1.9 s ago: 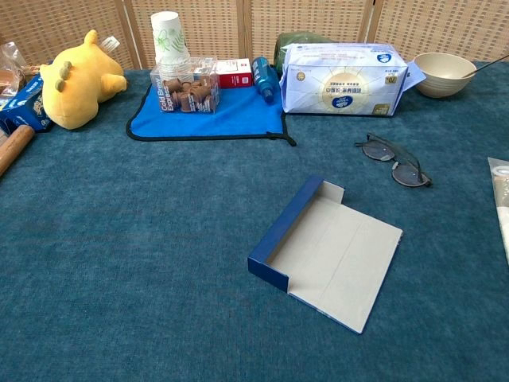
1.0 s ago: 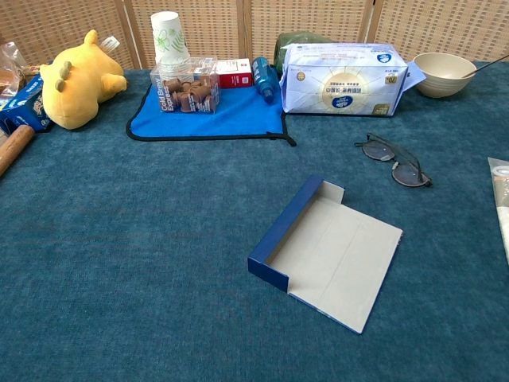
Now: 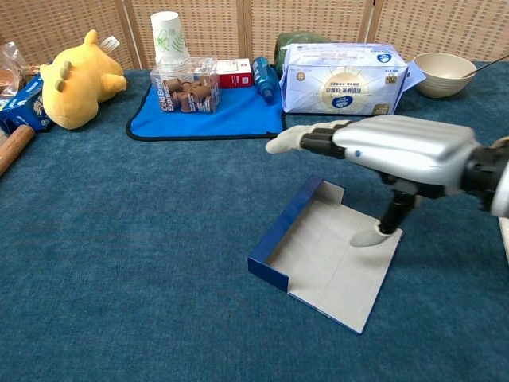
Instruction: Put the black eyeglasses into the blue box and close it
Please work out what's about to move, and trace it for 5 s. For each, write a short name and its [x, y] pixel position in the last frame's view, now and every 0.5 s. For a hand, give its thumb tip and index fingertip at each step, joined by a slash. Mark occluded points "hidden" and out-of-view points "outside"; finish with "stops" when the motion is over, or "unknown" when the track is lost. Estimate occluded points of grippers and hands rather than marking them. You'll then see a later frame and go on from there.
blue box: [326, 253] [326, 253] [326, 253] [336, 259] [353, 267] [363, 263] [370, 257] stops
silver robot hand: [352, 242]/[268, 148] [331, 236]/[250, 161] [329, 232]/[255, 181] [345, 226]/[291, 198] [367, 214]/[335, 199] [390, 201]/[362, 188] [400, 182]/[363, 159] [390, 155]/[343, 116] [379, 152]/[340, 107] [371, 157]/[336, 113] [379, 162]/[344, 115]

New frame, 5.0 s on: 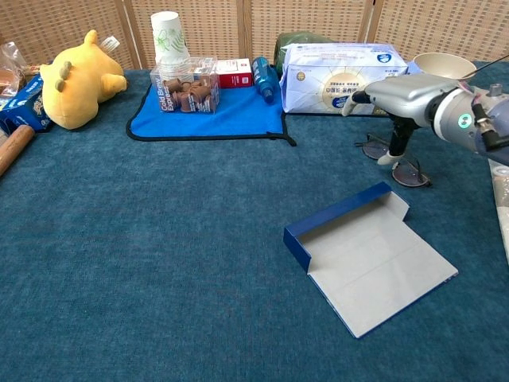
black eyeglasses: [394, 160] [404, 160] [410, 158] [410, 158] [410, 158] [410, 158] [410, 158] [410, 158] [411, 150] [415, 140] [437, 157]
silver robot hand: [379, 162]/[344, 115] [415, 162]/[376, 115] [422, 150]/[385, 101] [412, 164]/[381, 123] [411, 162]/[391, 135] [410, 165]/[394, 140] [404, 159]/[393, 138] [407, 155]/[400, 141] [409, 148]/[410, 143] [415, 137]/[418, 132] [441, 154]/[445, 149]

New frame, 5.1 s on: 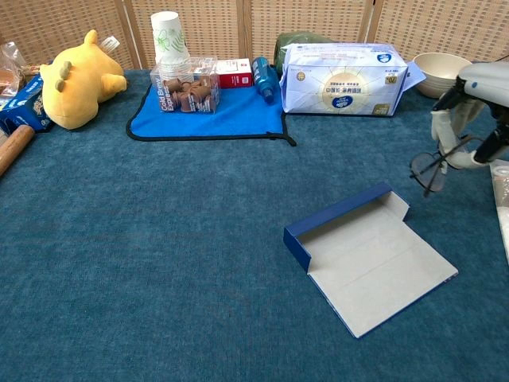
black eyeglasses: [442, 162] [437, 195] [402, 236] [382, 254] [369, 268] stops
silver robot hand: [447, 158]/[451, 154] [443, 190]/[446, 184] [409, 226]/[411, 220] [391, 239]/[387, 232] [389, 242]/[370, 225] [392, 247]/[349, 198] [371, 232]/[325, 171] [356, 233]/[313, 172] [356, 234]/[313, 172] [358, 231]/[315, 168] [364, 234]/[326, 173]

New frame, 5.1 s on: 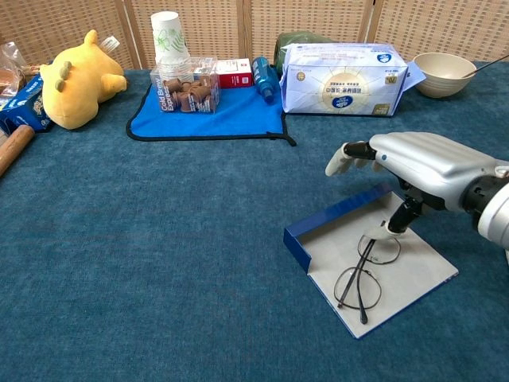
black eyeglasses: [368, 270] [368, 270] [368, 270] [365, 266] [352, 250] [352, 246] [352, 245] [351, 245] [350, 240] [349, 232] [349, 232]
silver robot hand: [365, 234]/[328, 174] [378, 243]/[328, 172] [390, 257]/[328, 176] [373, 252]/[309, 170] [360, 234]/[304, 153] [369, 214]/[316, 133] [376, 244]/[310, 154] [351, 255]/[284, 163] [339, 243]/[276, 154] [340, 224]/[282, 138] [338, 219]/[287, 145]

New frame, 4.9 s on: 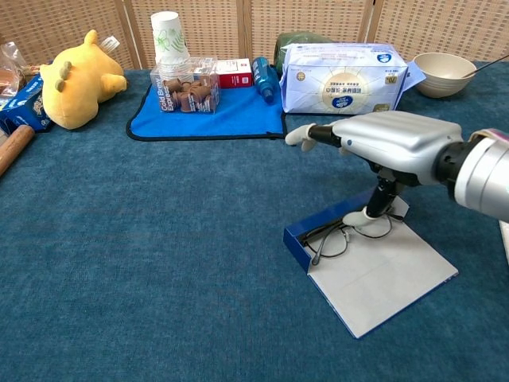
blue box: [370, 257] [370, 257] [372, 258] [382, 263] [394, 271] [402, 288] [405, 308] [408, 321] [410, 327] [409, 333] [408, 334]
black eyeglasses: [349, 232] [349, 232] [352, 233] [364, 236] [380, 242] [387, 257] [384, 277] [387, 291] [394, 300] [398, 309] [399, 311]
silver robot hand: [344, 220]/[287, 141] [300, 206]/[284, 172] [319, 212]/[318, 197] [355, 215]/[356, 203] [379, 219]/[379, 207] [389, 237]/[387, 221] [386, 259]/[384, 239] [391, 274]/[387, 251] [401, 284]/[395, 260] [404, 294]/[396, 267] [397, 284]/[371, 224]

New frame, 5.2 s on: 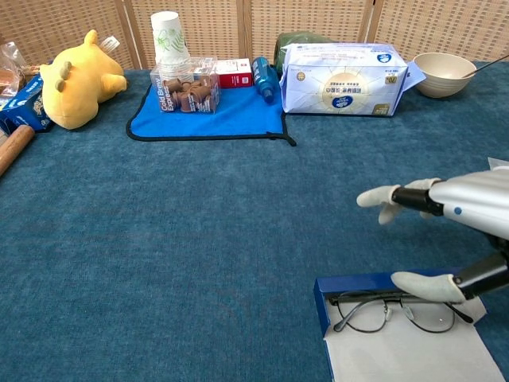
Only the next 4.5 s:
silver robot hand: [393, 278]/[359, 201] [453, 300]/[396, 184] [478, 361]/[420, 224] [486, 380]/[433, 254] [485, 380]/[437, 273] [482, 380]/[436, 285] [478, 380]/[434, 291] [474, 380]/[430, 290] [471, 380]/[428, 282] [462, 380]/[409, 280]

